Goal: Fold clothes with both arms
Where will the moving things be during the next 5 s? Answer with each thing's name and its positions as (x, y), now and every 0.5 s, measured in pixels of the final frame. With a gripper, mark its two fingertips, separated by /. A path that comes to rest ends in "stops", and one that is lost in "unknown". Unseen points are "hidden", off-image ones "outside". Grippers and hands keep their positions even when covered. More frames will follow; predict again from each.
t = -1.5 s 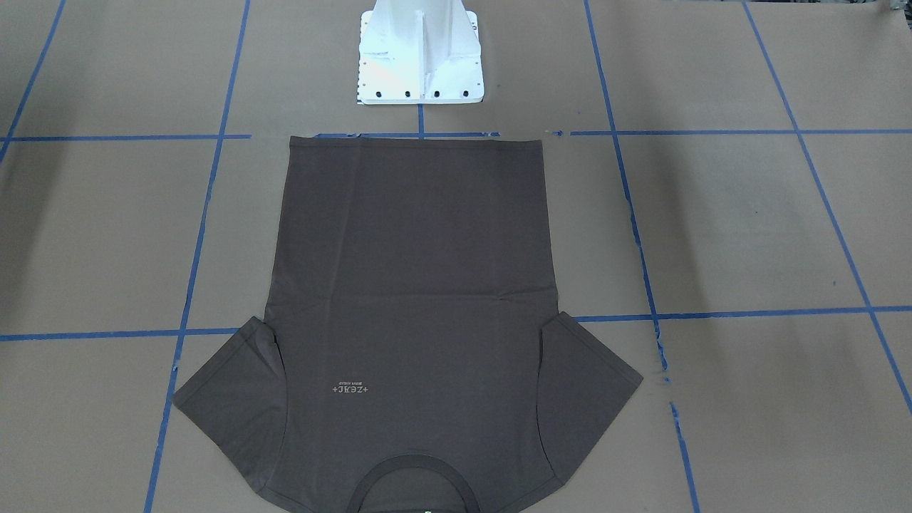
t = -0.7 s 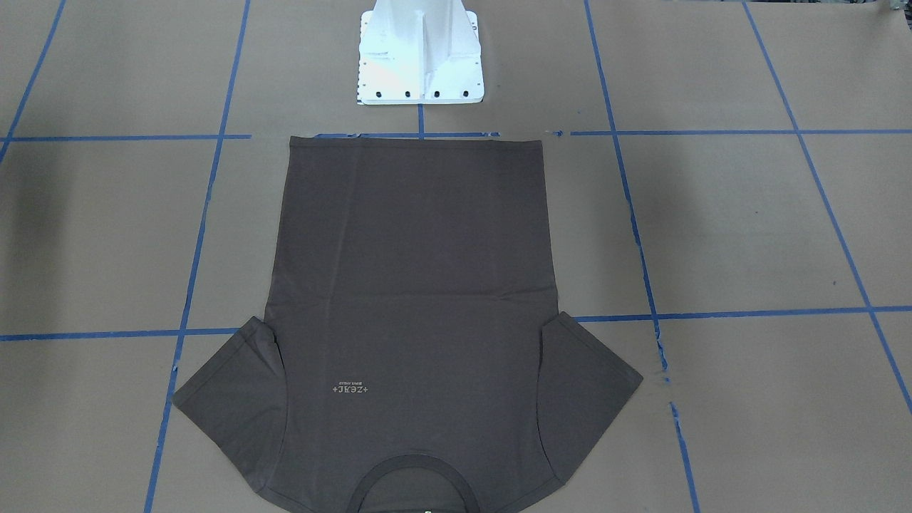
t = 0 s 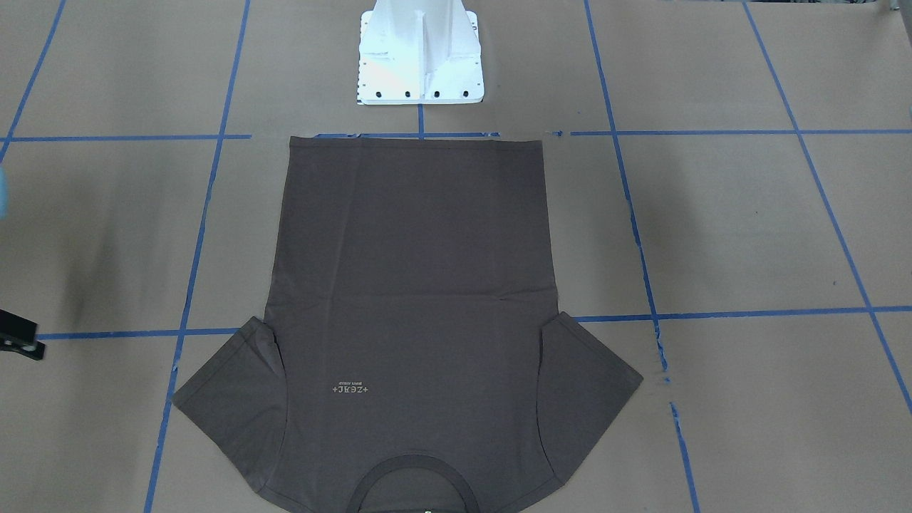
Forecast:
robot's right gripper: (37, 352)/outside (154, 382)/(96, 390) (194, 392)/(137, 399) (202, 391)/(145, 398) (202, 392)/(153, 398) (195, 398)/(178, 400) (189, 399)/(188, 399) (206, 395)/(163, 399) (206, 392)/(152, 397) (196, 394)/(171, 396) (196, 393)/(194, 393)

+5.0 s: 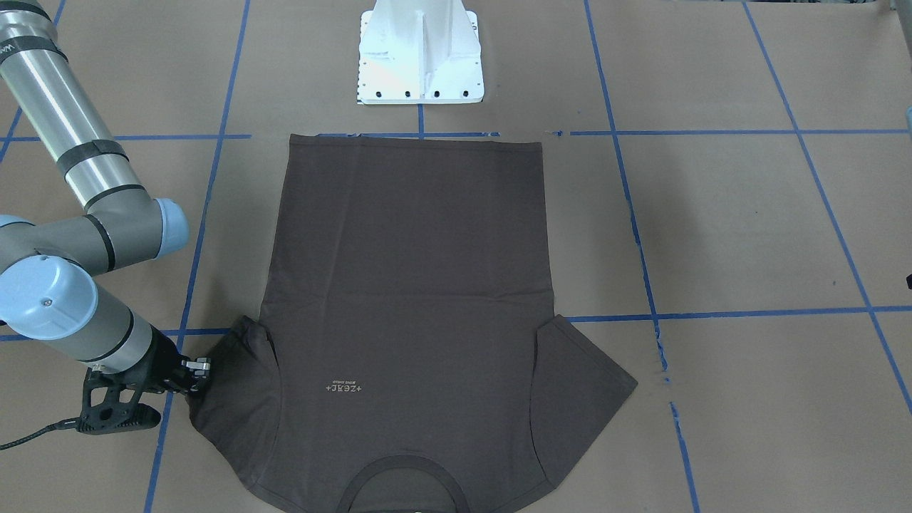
robot's left gripper: outside/(911, 288) outside/(911, 289) outside outside (893, 341)/(829, 322) (728, 349)/(676, 344) (662, 360)/(614, 366) (653, 373)/(605, 381) (651, 381)/(604, 390) (648, 382)/(605, 390) (642, 385)/(610, 391)
robot's right gripper: (198, 393)/(196, 393) (252, 388)/(251, 388) (329, 385)/(327, 385) (351, 383)/(335, 385) (341, 368)/(286, 373) (282, 333)/(222, 332) (265, 314)/(206, 314) stops

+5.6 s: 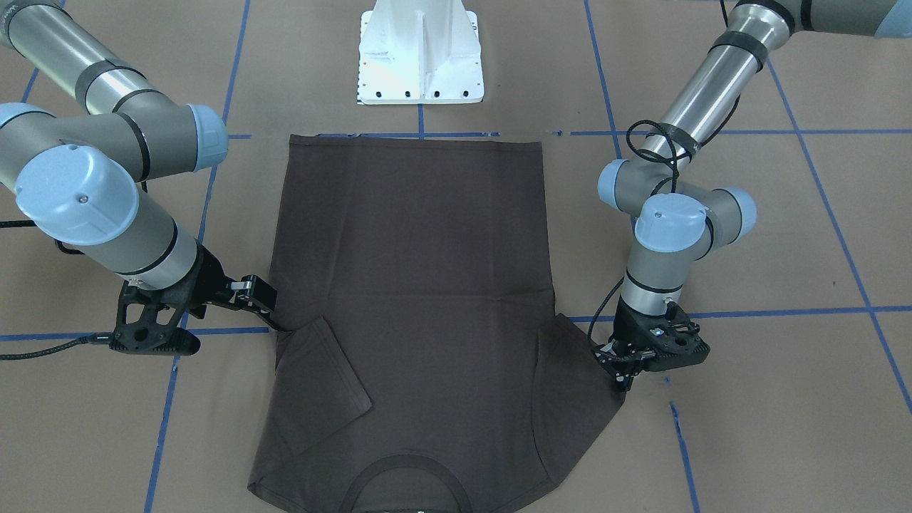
robot's left gripper: (622, 389)/(620, 390) (594, 390)/(592, 391) (534, 381)/(532, 382) (470, 372)/(468, 372) (463, 371)/(456, 373) (466, 337)/(425, 341) (520, 266)/(467, 264) (532, 246)/(478, 240) stops
robot's right gripper: (267, 314)/(207, 313) (264, 314)/(205, 313) (262, 314)/(203, 313) (262, 313)/(202, 313) (263, 313)/(204, 312) (256, 290)/(199, 290) (262, 211)/(212, 210) (281, 165)/(240, 163) (301, 145)/(259, 143) (318, 139)/(276, 137) (315, 141)/(277, 139)

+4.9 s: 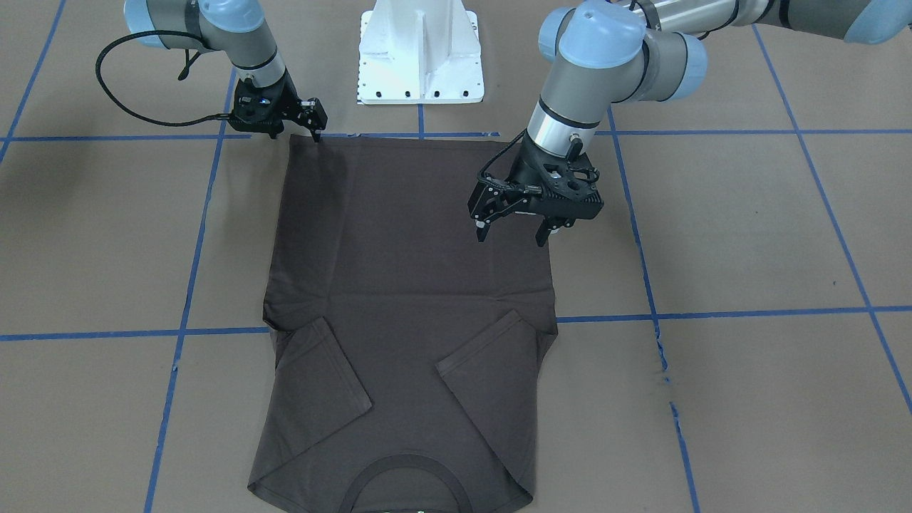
robot's left gripper: (536, 245)/(481, 240) (537, 246)/(483, 241) (538, 247)/(484, 242) (550, 240)/(498, 237) (542, 173)/(500, 179) (537, 143)/(501, 156) (548, 143)/(514, 157) (549, 142)/(517, 156) (547, 139)/(515, 153) (537, 144)/(521, 151) (527, 139)/(526, 140)
robot's right gripper: (316, 141)/(277, 138) (308, 144)/(284, 143) (298, 145)/(297, 144) stops

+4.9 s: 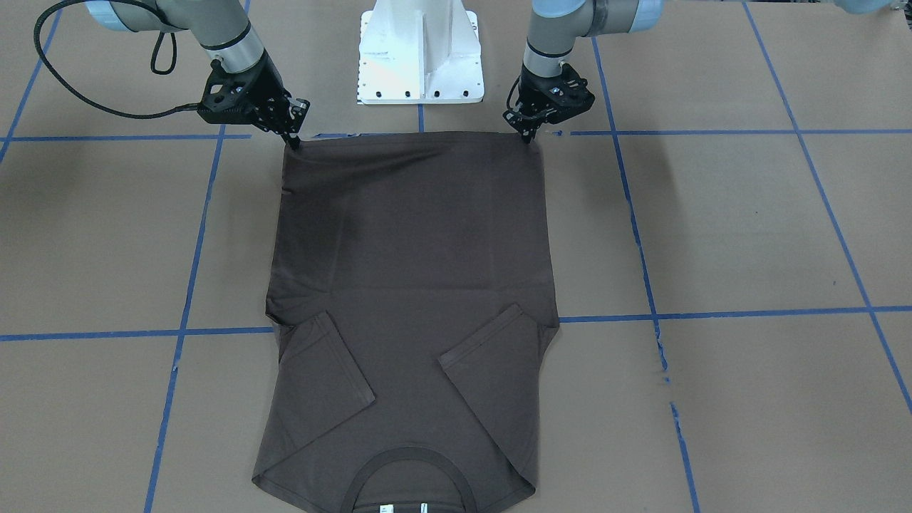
dark brown T-shirt: (409, 326) (415, 304) (418, 283) (418, 264) (418, 248) (418, 268) (418, 289) (418, 304) stops
robot's left gripper: (528, 143)/(526, 144) (531, 114)/(530, 115) (530, 63)/(529, 64) (524, 50)/(523, 50) (548, 106)/(546, 106) (561, 188)/(559, 188) (579, 279)/(577, 279) (578, 326)/(576, 327) (580, 340)/(578, 341) (568, 343)/(566, 343) (572, 340)/(547, 345)
robot's right gripper: (296, 146)/(295, 146) (296, 126)/(295, 126) (288, 65)/(287, 65) (292, 59)/(291, 59) (292, 131)/(291, 131) (277, 217)/(276, 216) (280, 284)/(278, 283) (275, 345)/(274, 344) (275, 361)/(274, 360) (283, 360)/(281, 359) (295, 356)/(271, 349)

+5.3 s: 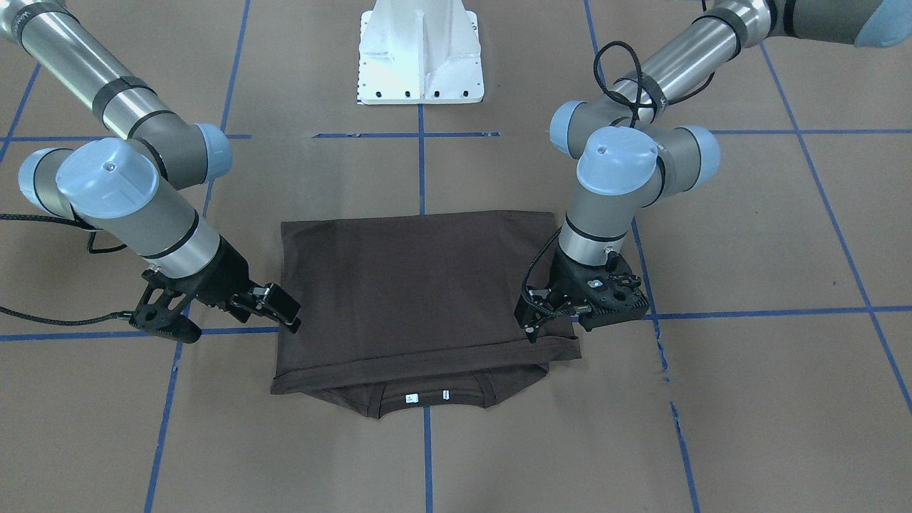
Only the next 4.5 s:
dark brown T-shirt: (420, 308) (420, 308) (420, 307) (418, 305) (400, 281) (352, 218) (335, 196) (332, 192) stops
robot's left gripper: (581, 332)/(533, 341) (578, 313)/(525, 322) (578, 310)/(524, 319) (578, 310)/(524, 319) (578, 310)/(524, 319) (573, 306)/(519, 314) (566, 294)/(513, 301) (519, 209)/(475, 219) (485, 146)/(450, 162) (478, 137)/(447, 154)
robot's right gripper: (296, 331)/(253, 322) (299, 255)/(256, 252) (310, 232)/(268, 231) (300, 231)/(287, 231) (288, 201)/(287, 201) (264, 121)/(263, 121) (249, 76)/(239, 78) (262, 94)/(219, 101) (246, 117)/(203, 124) (246, 121)/(204, 128)

